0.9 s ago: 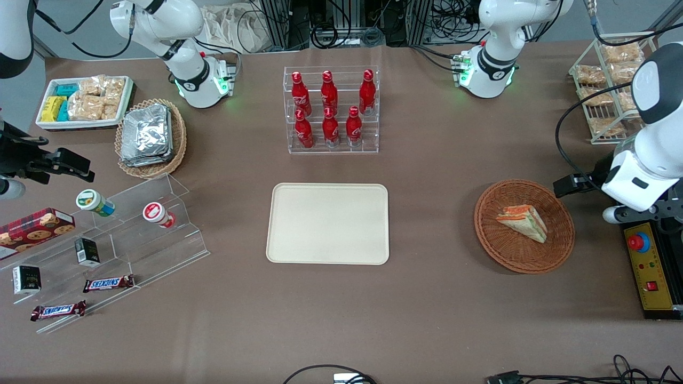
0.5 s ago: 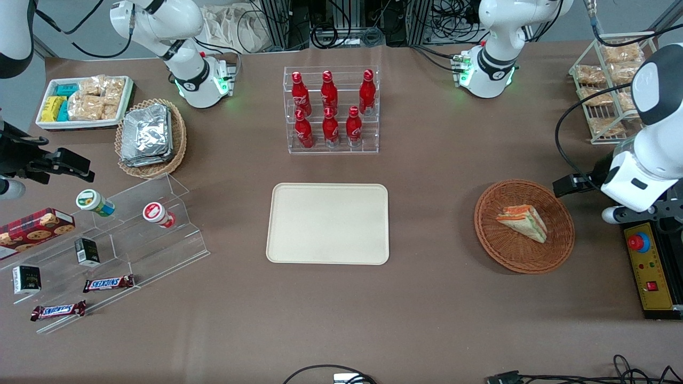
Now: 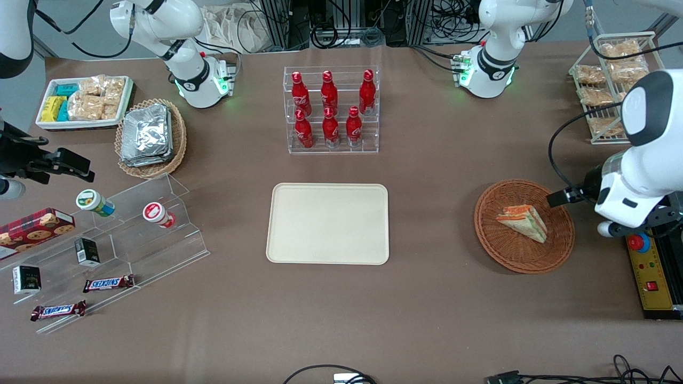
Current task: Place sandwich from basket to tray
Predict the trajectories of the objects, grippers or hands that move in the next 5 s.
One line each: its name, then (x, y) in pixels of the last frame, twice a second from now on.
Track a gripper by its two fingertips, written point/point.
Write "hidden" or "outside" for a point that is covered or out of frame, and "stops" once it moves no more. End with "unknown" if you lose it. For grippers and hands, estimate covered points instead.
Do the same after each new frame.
triangular sandwich: (523, 222) (523, 222) (523, 222) (523, 222) (523, 222) (526, 221) (535, 219) (500, 221) (416, 225) hidden (368, 225)
gripper: (551, 202)/(586, 190) (533, 222)/(558, 200) (530, 231)/(545, 204) (528, 227)/(540, 201) (521, 223)/(534, 199) (522, 219)/(531, 203) (543, 215)/(550, 208) (503, 213)/(509, 210) (409, 224)/(415, 223) (380, 224)/(386, 223) (367, 215)/(379, 215)

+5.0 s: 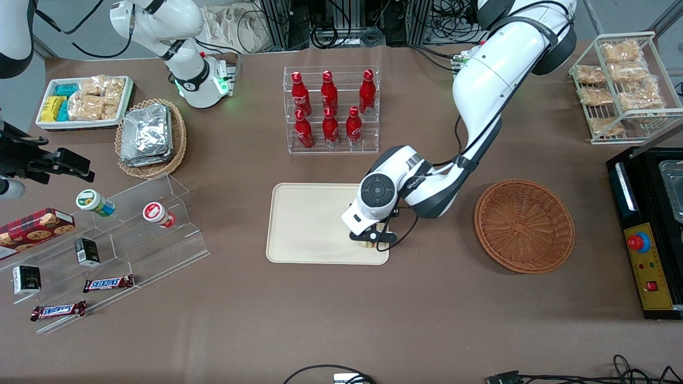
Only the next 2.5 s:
gripper: (367, 215)/(380, 216) (383, 211)/(415, 211) (418, 199)/(450, 197) (446, 194)/(481, 193) (508, 182)/(545, 180) (556, 184)/(595, 180)

